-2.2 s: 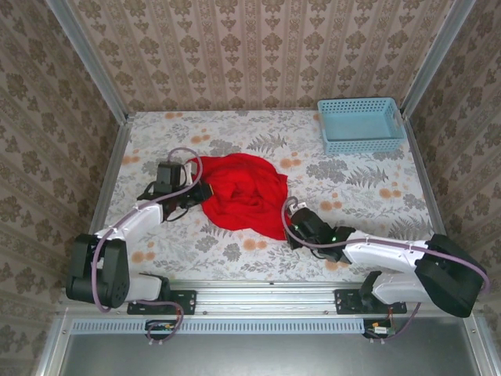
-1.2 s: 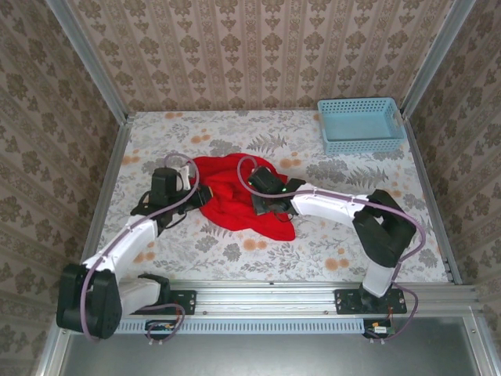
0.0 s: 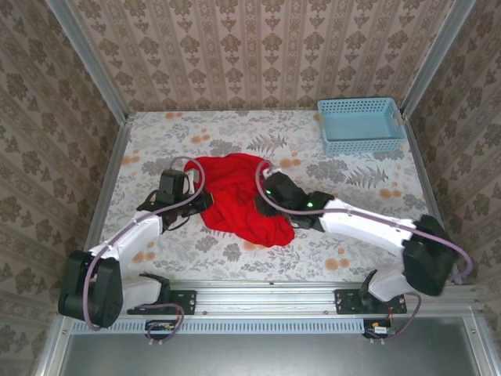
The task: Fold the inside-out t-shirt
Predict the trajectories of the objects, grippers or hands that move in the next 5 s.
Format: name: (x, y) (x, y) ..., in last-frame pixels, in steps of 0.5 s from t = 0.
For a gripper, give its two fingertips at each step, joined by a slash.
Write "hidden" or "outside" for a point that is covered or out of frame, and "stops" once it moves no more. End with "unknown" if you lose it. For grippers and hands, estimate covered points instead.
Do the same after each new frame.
robot's left gripper: (211, 199)/(212, 199) (209, 202)/(209, 201) (204, 201)/(204, 200) (219, 197)/(219, 196) (219, 195)/(220, 195) (219, 194)/(219, 194) (219, 195)/(219, 195) (220, 184)/(230, 184) (218, 207)/(239, 210) (221, 206)/(231, 207) (224, 203)/(227, 203)
robot's right gripper: (259, 200)/(270, 197) (249, 205)/(254, 203) (266, 192)/(267, 192) (294, 199)/(303, 200) (250, 213)/(262, 208) (232, 215)/(242, 211) (237, 196)/(238, 196) (266, 172)/(267, 172) (275, 172)/(275, 172) (263, 196)/(280, 195) (268, 210)/(271, 210)

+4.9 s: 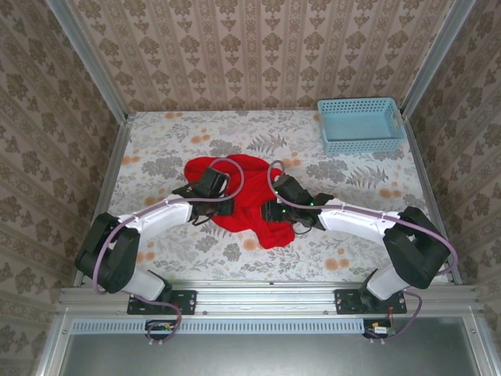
robot's left gripper: (225, 205)/(230, 206) (205, 187)/(205, 187) (204, 174)/(210, 174) (219, 192)/(234, 193) (223, 205)/(223, 205) (224, 216)/(224, 216) (232, 210)/(233, 210) (230, 209)/(230, 209) (226, 198)/(227, 199) (230, 205)/(231, 205) (232, 205)/(232, 205)
robot's right gripper: (264, 212)/(274, 211) (289, 183)/(289, 183) (295, 184)/(296, 184) (291, 190)/(292, 190) (302, 204)/(302, 204) (286, 199)/(302, 196) (246, 205)/(264, 198) (252, 191)/(252, 191) (256, 190)/(257, 190) (260, 180)/(271, 179) (252, 212)/(261, 209)

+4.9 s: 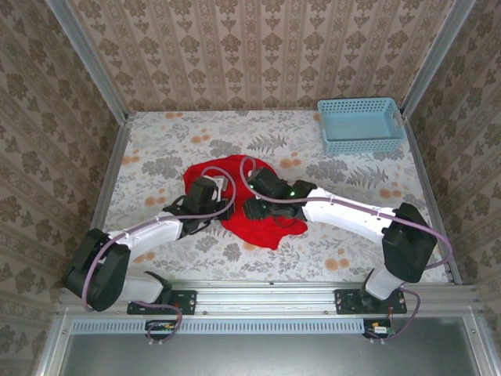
robot's left gripper: (232, 205)/(232, 205) (233, 206)/(233, 206) (230, 205)/(231, 205) (230, 211)/(231, 210) (238, 207)/(239, 207) (237, 204)/(246, 206) (243, 208)/(253, 210) (240, 206)/(247, 207) (245, 206)/(245, 207) (233, 205)/(233, 205) (235, 206)/(235, 206)
robot's right gripper: (249, 208)/(259, 205) (258, 213)/(265, 211) (263, 200)/(264, 200) (286, 200)/(287, 200) (272, 200)/(281, 198) (272, 204)/(284, 201) (285, 205)/(299, 203) (285, 204)/(300, 203) (288, 204)/(305, 203) (272, 210)/(289, 207) (246, 218)/(262, 211)

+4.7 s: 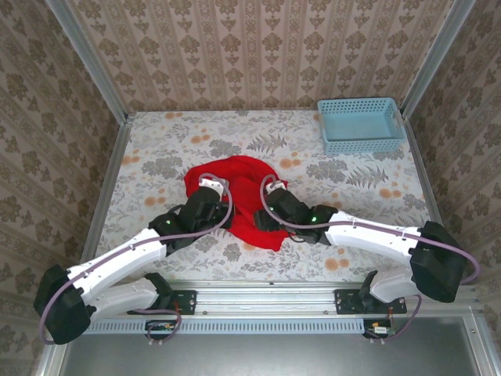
robot's left gripper: (231, 205)/(231, 206) (236, 207)/(236, 207) (233, 209)/(235, 209) (229, 212)/(235, 214) (243, 211)/(243, 211) (243, 207)/(243, 207) (244, 208)/(245, 208) (242, 211)/(242, 211) (229, 206)/(235, 207) (236, 213)/(245, 218) (227, 204)/(235, 207)
robot's right gripper: (258, 215)/(274, 210) (252, 212)/(257, 210) (267, 197)/(268, 197) (259, 202)/(260, 202) (277, 194)/(277, 194) (259, 207)/(272, 203) (253, 207)/(263, 205) (252, 203)/(253, 203) (262, 201)/(263, 201) (259, 206)/(259, 205) (251, 207)/(252, 207)

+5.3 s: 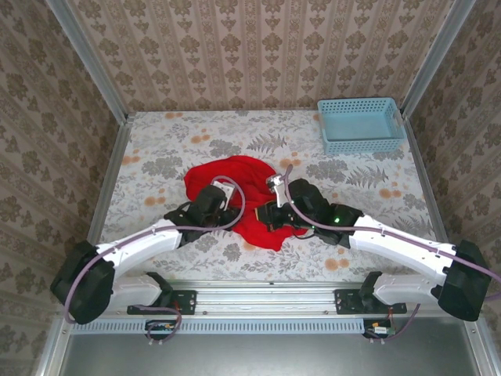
robot's left gripper: (228, 209)/(237, 212) (226, 209)/(237, 211) (232, 208)/(244, 215) (248, 219)/(257, 226) (248, 214)/(255, 218) (251, 216)/(252, 216) (238, 198)/(238, 198) (229, 196)/(229, 196) (208, 184)/(208, 184) (234, 194)/(234, 195) (233, 194)/(233, 194)
robot's right gripper: (256, 210)/(257, 210) (263, 208)/(263, 208) (262, 206)/(263, 206) (261, 204)/(261, 204) (261, 204)/(262, 204) (264, 199)/(265, 199) (262, 190)/(273, 189) (271, 210)/(280, 208) (287, 195)/(287, 195) (277, 201)/(293, 194) (254, 208)/(266, 191)

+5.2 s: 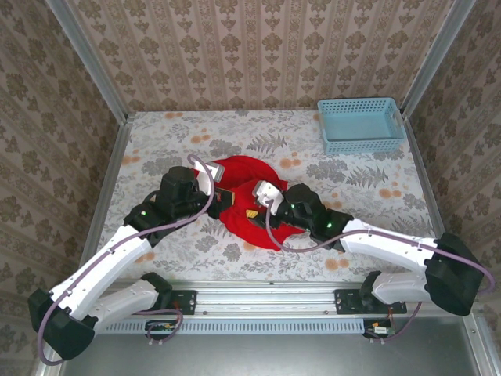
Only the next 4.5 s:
robot's left gripper: (233, 195)/(234, 195) (235, 196)/(235, 196) (225, 194)/(235, 197) (240, 203)/(249, 206) (239, 214)/(241, 214) (243, 212)/(252, 217) (245, 209)/(254, 213) (249, 202)/(255, 204) (260, 217)/(267, 221) (256, 218)/(264, 220)
robot's right gripper: (248, 210)/(258, 193) (240, 200)/(244, 192) (253, 195)/(254, 194) (267, 203)/(268, 203) (280, 206)/(280, 206) (280, 210)/(280, 210) (278, 212)/(278, 212) (281, 214)/(282, 214) (289, 218)/(289, 218) (291, 220)/(291, 220)

